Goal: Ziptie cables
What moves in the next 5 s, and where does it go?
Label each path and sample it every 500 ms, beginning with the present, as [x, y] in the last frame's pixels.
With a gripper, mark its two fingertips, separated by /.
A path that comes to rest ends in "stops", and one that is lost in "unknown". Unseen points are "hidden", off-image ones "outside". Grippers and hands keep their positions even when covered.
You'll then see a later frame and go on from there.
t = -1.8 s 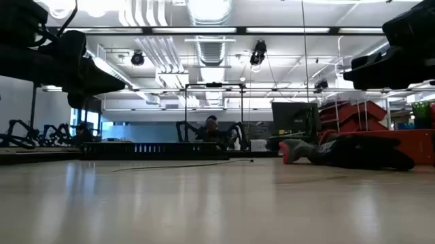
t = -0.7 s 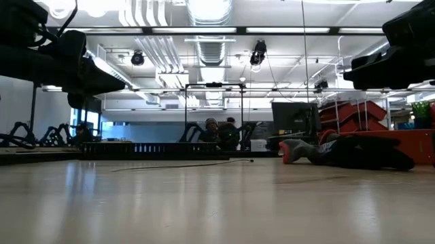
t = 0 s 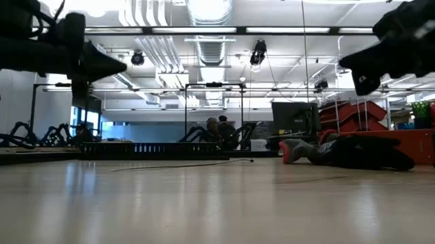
black zip tie: [184, 165] [184, 165] [184, 165] [184, 165] [184, 165] [184, 165] [188, 163] [174, 155] [170, 138] [165, 94] [148, 65]
left gripper: [127, 67]/[125, 66] [156, 68]/[154, 67] [194, 91]/[192, 90] [234, 131]/[230, 129] [248, 151]/[240, 149] [252, 161]/[243, 159] [249, 161]/[245, 160] [242, 150]/[239, 149] [256, 120]/[254, 119] [247, 58]/[245, 57] [234, 23]/[231, 18]
right gripper: [338, 64]/[341, 62] [318, 67]/[320, 64] [301, 63]/[303, 60] [314, 69]/[316, 67] [321, 87]/[323, 85] [324, 100]/[326, 97] [325, 100]/[327, 97] [325, 100]/[327, 97] [317, 119]/[318, 115] [289, 85]/[290, 81] [271, 25]/[269, 15]

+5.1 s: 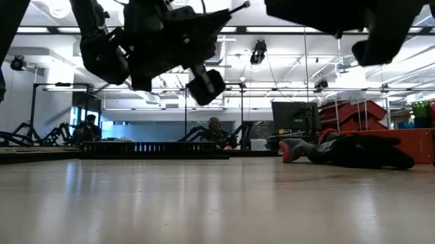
black zip tie: [144, 59] [122, 58] [134, 43] [141, 34] [139, 28] [136, 22] [136, 24] [136, 25] [135, 29] [135, 34] [139, 42]
left gripper: [231, 16]/[228, 10] [191, 26]/[188, 22] [194, 9]/[191, 5] outside outside outside outside outside outside outside outside
right gripper: [267, 13]/[265, 1] [254, 37]/[247, 9] [239, 14]/[237, 0] outside outside outside outside outside outside outside outside

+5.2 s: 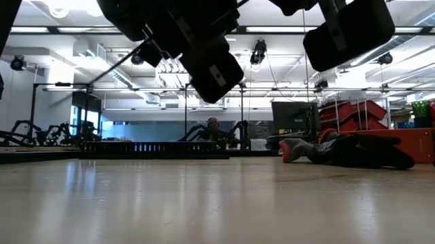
black zip tie: [141, 45] [151, 56] [141, 54] [141, 53] [128, 54] [124, 53] [119, 55] [128, 65] [146, 80] [150, 87] [136, 91]
left gripper: outside outside outside outside [206, 5]/[202, 2] [204, 6]/[201, 3] [203, 7]/[200, 4] [204, 12]/[200, 9] [205, 20]/[202, 16] [203, 20]/[199, 16] [199, 17]/[196, 13]
right gripper: outside outside outside outside [217, 4]/[219, 0] [210, 8]/[212, 2] [208, 9]/[209, 3] [207, 15]/[209, 7] [207, 25]/[211, 13] [210, 28]/[217, 12] [213, 28]/[222, 8]

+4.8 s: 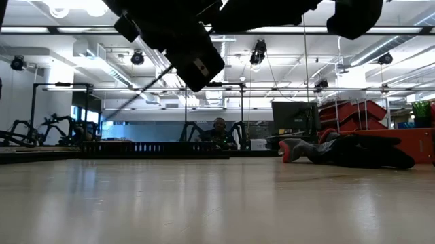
black zip tie: [145, 88] [121, 95] [109, 70] [66, 24] [66, 20] [65, 18] stops
right gripper: [213, 28]/[223, 8] [213, 27]/[222, 7] [230, 3]/[235, 0] outside outside outside outside outside outside outside outside

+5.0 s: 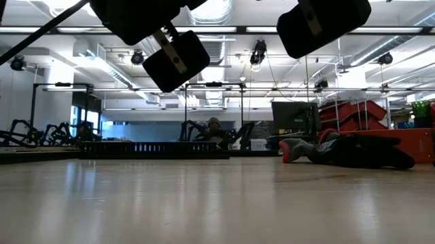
black zip tie: [63, 16] [63, 18] [63, 18] [71, 35] [135, 79] [205, 82] [240, 84] [266, 87] [292, 90] [297, 72] [310, 58]
left gripper: outside outside outside outside [141, 15]/[136, 0] [175, 63]/[170, 49] [209, 78]/[205, 65] [242, 84]/[240, 72] [275, 89]/[275, 79] [269, 69]/[269, 56] outside
right gripper: outside outside outside outside [198, 13]/[194, 5] [275, 8]/[273, 3] outside outside outside outside outside

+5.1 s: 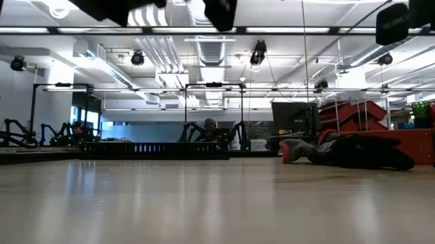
black zip tie: [316, 56] [306, 83] [309, 104] [302, 107] [295, 110] [288, 115] [281, 131] [274, 147] [272, 153] stops
multicoloured cable bundle: hidden hidden hidden hidden hidden [328, 183] [294, 182] [260, 181] [245, 181] [203, 166] [135, 142]
left gripper: outside outside [432, 117]/[425, 105] [374, 144]/[371, 133] [316, 172]/[318, 162] [269, 193]/[275, 183] [268, 186]/[276, 176] [267, 179]/[276, 169] [274, 186]/[282, 176] [199, 151]/[205, 144] [83, 53]/[93, 50]
right gripper: outside [362, 37]/[364, 35] [360, 45]/[362, 42] [357, 45]/[359, 42] [354, 45]/[356, 42] [352, 48]/[354, 46] [350, 66]/[352, 64] [347, 84]/[350, 82] [347, 91]/[349, 88] [338, 93]/[340, 90] [309, 108]/[311, 105]

